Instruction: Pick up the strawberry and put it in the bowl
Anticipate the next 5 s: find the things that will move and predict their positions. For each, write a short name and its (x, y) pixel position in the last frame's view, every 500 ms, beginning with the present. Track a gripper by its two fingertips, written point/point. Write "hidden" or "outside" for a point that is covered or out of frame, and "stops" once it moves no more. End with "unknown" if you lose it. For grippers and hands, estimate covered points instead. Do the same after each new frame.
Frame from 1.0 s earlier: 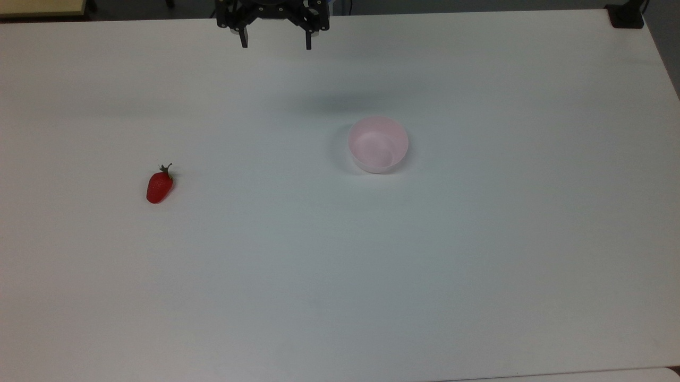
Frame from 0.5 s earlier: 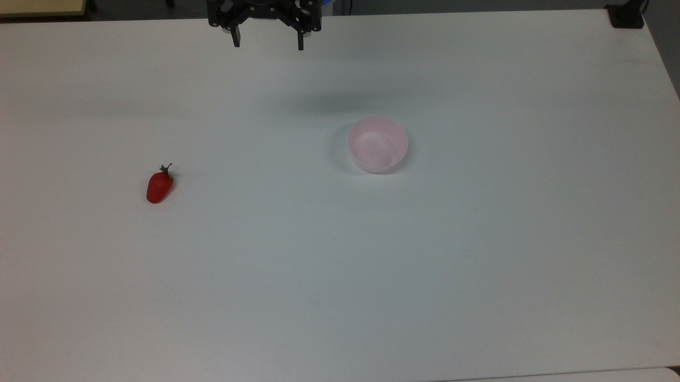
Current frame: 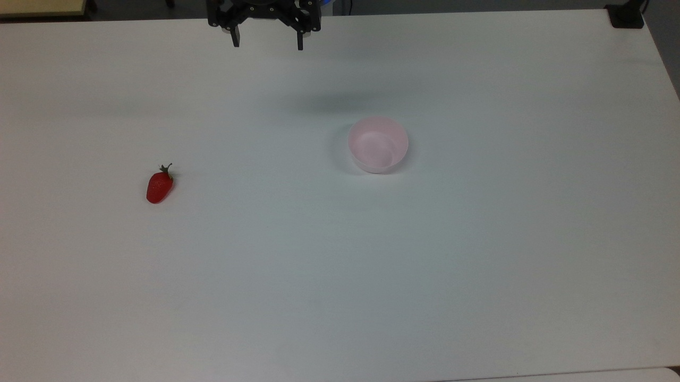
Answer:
red strawberry: (159, 186) (159, 186) (159, 186) (159, 186) (159, 186) (159, 186) (159, 186) (159, 187) (167, 182) (266, 144) (352, 130)
gripper: (242, 47)/(301, 52) (236, 46)/(295, 52) (207, 61)/(263, 70) (163, 81)/(215, 95) (145, 106)/(192, 122) (147, 139)/(188, 156) (147, 157)/(177, 182) (153, 180)/(175, 200) (159, 186)/(176, 198) (255, 152)/(278, 155) (354, 141)/(377, 140)

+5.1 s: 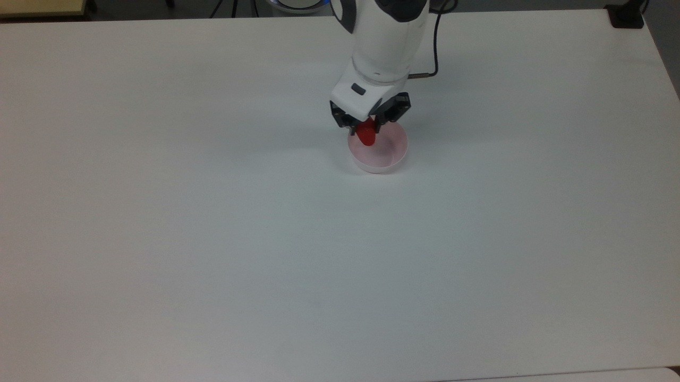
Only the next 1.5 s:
red strawberry: (364, 128) (376, 142) (372, 151) (371, 152)
gripper: (362, 143)/(384, 142) (372, 153)/(399, 152) (333, 120)/(384, 124) (262, 50)/(318, 60)

